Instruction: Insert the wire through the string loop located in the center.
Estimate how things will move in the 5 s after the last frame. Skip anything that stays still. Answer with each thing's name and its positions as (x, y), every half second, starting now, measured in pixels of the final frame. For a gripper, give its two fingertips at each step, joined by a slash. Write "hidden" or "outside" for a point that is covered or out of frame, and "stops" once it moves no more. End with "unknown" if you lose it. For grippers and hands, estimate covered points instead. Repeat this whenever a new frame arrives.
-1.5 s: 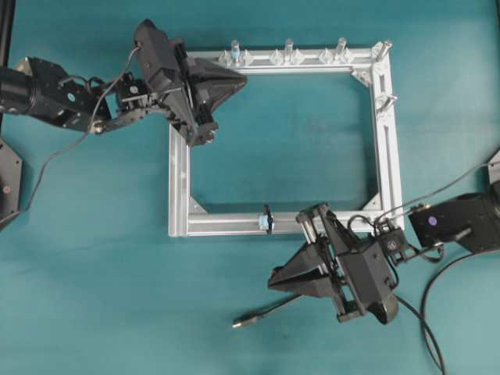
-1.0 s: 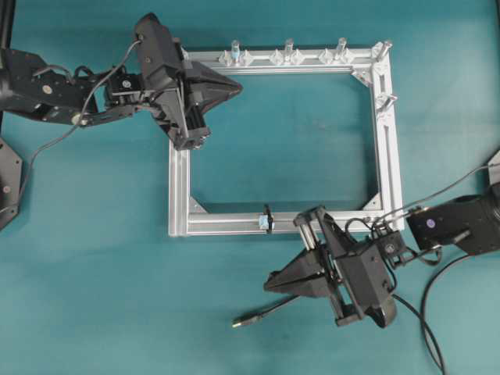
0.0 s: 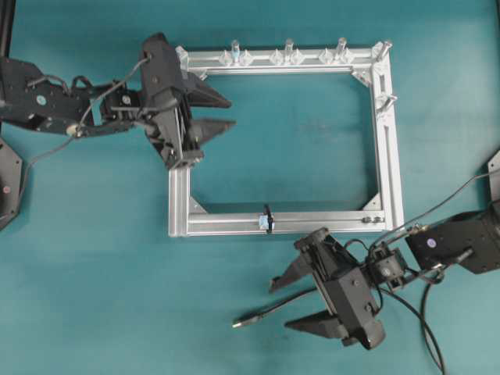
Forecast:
black wire with USB plug: (400, 301) (404, 301) (407, 300) (411, 300) (411, 300) (411, 299) (417, 297) (425, 294) (429, 291) (433, 280) (438, 275)
robot's left gripper: (228, 97)/(236, 131) (223, 107)/(233, 150) (218, 122)/(226, 164) (218, 122)/(226, 164) (215, 119)/(223, 162) (169, 112)/(176, 157) (151, 111)/(158, 157) stops
robot's right gripper: (291, 338)/(271, 294) (293, 337)/(273, 294) (296, 333)/(277, 293) (293, 320)/(288, 308) (295, 314)/(292, 308) (294, 314)/(291, 308) (293, 315)/(290, 308) (322, 294)/(319, 287) (360, 278)/(358, 271) (354, 249)/(353, 242) (349, 221)/(349, 214)

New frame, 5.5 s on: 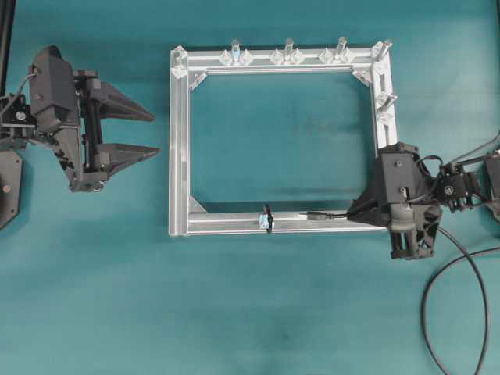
black wire with USB plug: (442, 270) (442, 270) (442, 270) (434, 267) (422, 263) (411, 263) stops
robot's left gripper: (150, 111)/(157, 157) (151, 111)/(157, 157) (150, 111)/(157, 157) (151, 112)/(157, 158) (151, 112)/(158, 158) (151, 112)/(157, 158) (151, 112)/(158, 158) (173, 130)/(177, 176) (219, 157)/(221, 202) (240, 173)/(240, 222) (239, 183)/(239, 233)
robot's right gripper: (349, 221)/(349, 214) (349, 221)/(349, 214) (348, 221)/(348, 214) (325, 225)/(325, 218) (292, 216)/(292, 209) (274, 218)/(274, 211) stops

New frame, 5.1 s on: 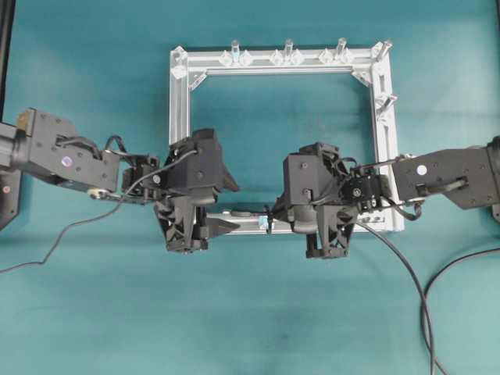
black wire with USB plug: (408, 263) (408, 263) (408, 263) (408, 263) (408, 263) (407, 264) (405, 266) (394, 268) (371, 272) (350, 272) (332, 272)
robot's left gripper: (238, 185)/(238, 234) (241, 185)/(242, 234) (247, 195)/(248, 224) (247, 203)/(247, 217) (247, 203)/(247, 216) (247, 203)/(247, 217) (247, 204)/(247, 216) (243, 204)/(243, 216) (196, 204)/(196, 216) (166, 201)/(166, 213) (141, 198)/(142, 210)
robot's right gripper: (272, 218)/(272, 212) (272, 218)/(272, 211) (272, 218)/(272, 211) (272, 217)/(272, 211) (273, 218)/(273, 211) (271, 223)/(271, 216) (279, 245)/(280, 204) stops

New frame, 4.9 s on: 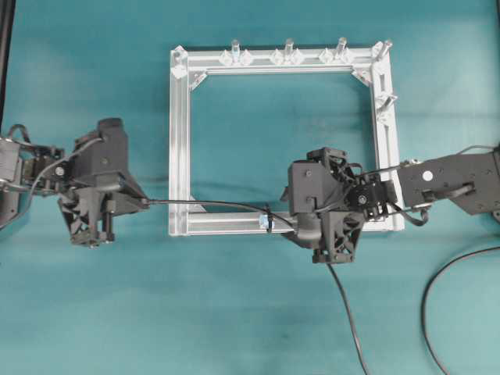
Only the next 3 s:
black wire with USB plug: (333, 272) (330, 272) (314, 273) (323, 272) stops
robot's left gripper: (144, 199)/(144, 210) (141, 198)/(141, 210) (126, 199)/(127, 211) (155, 211)/(156, 222) (148, 219)/(148, 230) (153, 207)/(152, 243) (153, 204)/(153, 246)

